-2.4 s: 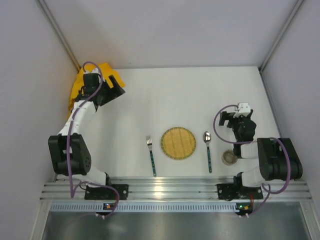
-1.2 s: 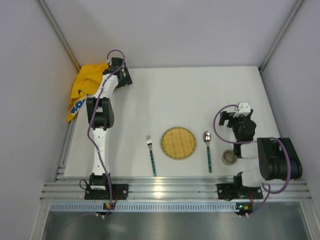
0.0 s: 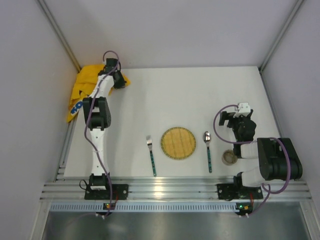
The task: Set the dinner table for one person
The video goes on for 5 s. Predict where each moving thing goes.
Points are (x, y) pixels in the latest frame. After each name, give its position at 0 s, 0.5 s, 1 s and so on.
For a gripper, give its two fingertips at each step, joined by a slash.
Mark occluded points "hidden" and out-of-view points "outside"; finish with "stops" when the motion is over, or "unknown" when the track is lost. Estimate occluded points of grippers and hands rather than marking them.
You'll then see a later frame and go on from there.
yellow cloth placemat: (93, 86) (147, 97) (163, 100) (166, 101) (165, 101) (164, 101) (164, 101) (179, 102) (181, 105) stops
robot's left gripper: (125, 87)/(125, 87) (194, 89)/(206, 85) (170, 81)/(185, 78) (156, 128)/(168, 129) (154, 133)/(166, 133) (149, 135)/(160, 135) (148, 137)/(158, 137) (149, 136)/(159, 136) (156, 122)/(163, 122) (148, 106)/(154, 105) (144, 106)/(147, 105)
robot's right gripper: (222, 112)/(239, 111) (222, 112)/(239, 111) (225, 111)/(242, 112) (205, 75)/(219, 77) (185, 106)/(198, 113) (188, 120)/(201, 127) (186, 119)/(187, 119) (222, 113)/(222, 113) (222, 124)/(228, 127) (217, 93)/(231, 100) (211, 99)/(211, 99)

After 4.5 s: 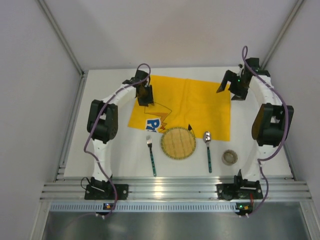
yellow cloth placemat: (182, 107) (181, 107) (176, 108) stops
round woven plate: (178, 143) (178, 143) (178, 143) (178, 143) (178, 143) (178, 143) (175, 143) (178, 129) (176, 113) (176, 108) (175, 104)
robot's left gripper: (148, 106)/(154, 105) (144, 106)/(147, 105) (138, 114)/(141, 113) (126, 102)/(141, 98) (123, 113)/(138, 108) (119, 117)/(135, 112) (115, 120)/(131, 115) (113, 122)/(130, 117) (112, 123)/(129, 118) (109, 123)/(126, 117) (116, 124)/(132, 120)
robot's right gripper: (217, 93)/(231, 100) (211, 99)/(211, 99) (206, 96)/(206, 96) (207, 79)/(221, 86) (194, 130)/(204, 139) (190, 140)/(202, 147) (188, 142)/(192, 144) (193, 134)/(194, 134) (179, 95)/(180, 96) (185, 101)/(186, 101) (183, 105)/(196, 111)

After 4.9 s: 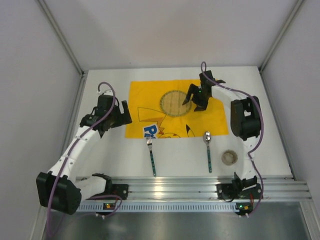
green-handled fork: (151, 155) (151, 155) (155, 156) (157, 156) (143, 111) (138, 105) stops
green-handled spoon: (209, 151) (209, 151) (209, 151) (209, 151) (209, 151) (209, 151) (209, 151) (209, 151) (210, 152) (204, 125) (203, 103)
robot's left gripper: (114, 123)/(130, 119) (142, 143)/(154, 143) (155, 154)/(162, 154) (158, 152)/(158, 152) (145, 107)/(145, 107) (138, 101)/(138, 101) (134, 104)/(144, 103) (126, 100)/(139, 98) (121, 110)/(135, 108) (120, 110)/(134, 109) (119, 111)/(133, 109)
robot's right gripper: (183, 105)/(194, 110) (191, 100)/(206, 105) (199, 115)/(216, 120) (207, 118)/(223, 123) (210, 116)/(226, 122) (208, 123)/(225, 129) (206, 138)/(222, 144) (201, 148)/(213, 150) (210, 151)/(211, 151) (205, 128)/(206, 128) (203, 99)/(203, 99)

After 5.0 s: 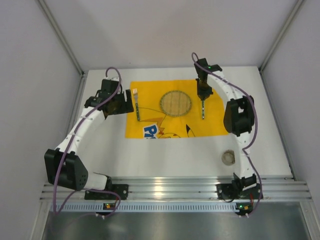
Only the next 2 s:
robot's left gripper: (119, 111)/(133, 109) (119, 111)/(133, 109) (117, 101)/(134, 98) (110, 109)/(127, 106) (111, 111)/(128, 109)
robot's right gripper: (203, 99)/(204, 99) (201, 102)/(210, 102) (203, 86)/(218, 87) (210, 98)/(228, 98) (214, 105)/(233, 102)

